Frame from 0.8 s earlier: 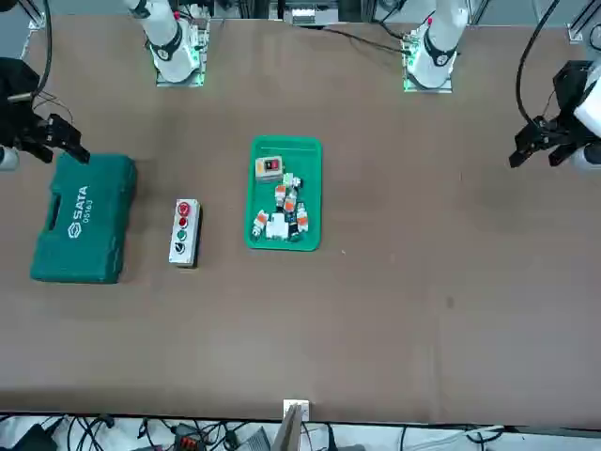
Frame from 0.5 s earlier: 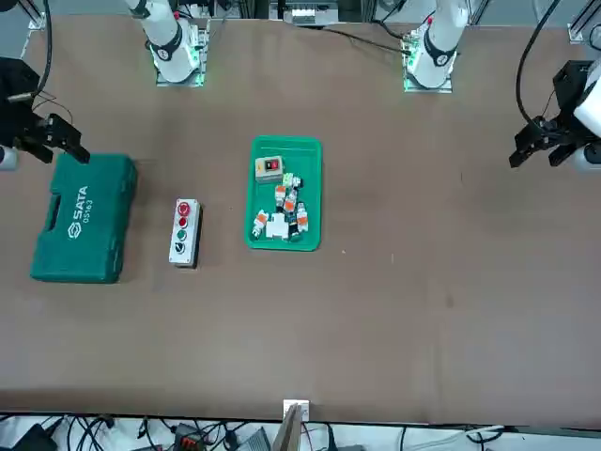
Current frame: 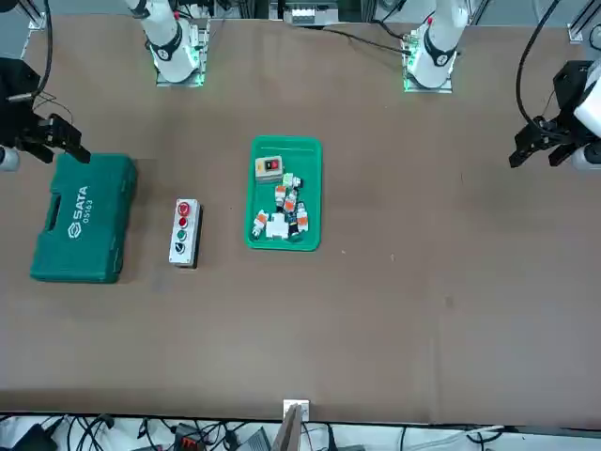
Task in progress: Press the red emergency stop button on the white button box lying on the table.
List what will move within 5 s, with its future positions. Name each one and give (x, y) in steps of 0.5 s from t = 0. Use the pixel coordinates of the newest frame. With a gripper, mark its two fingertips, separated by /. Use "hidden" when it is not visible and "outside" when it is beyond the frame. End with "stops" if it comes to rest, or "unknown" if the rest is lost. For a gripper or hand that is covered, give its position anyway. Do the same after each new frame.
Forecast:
left gripper: (88, 162)/(50, 162) (92, 165)/(56, 165) (95, 167)/(63, 168) (96, 169)/(76, 170) (106, 171)/(99, 173) (148, 183)/(145, 185) (177, 202)/(175, 203) (186, 205)/(183, 207) stops

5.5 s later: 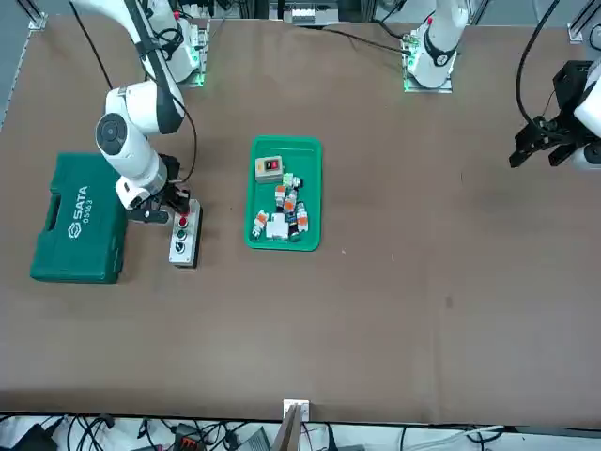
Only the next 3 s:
left gripper: (189, 210)/(186, 211) (176, 202)/(173, 204) (145, 196)/(141, 199) (117, 187)/(108, 189) (100, 167)/(78, 168) (82, 148)/(49, 147) (73, 138)/(35, 136)

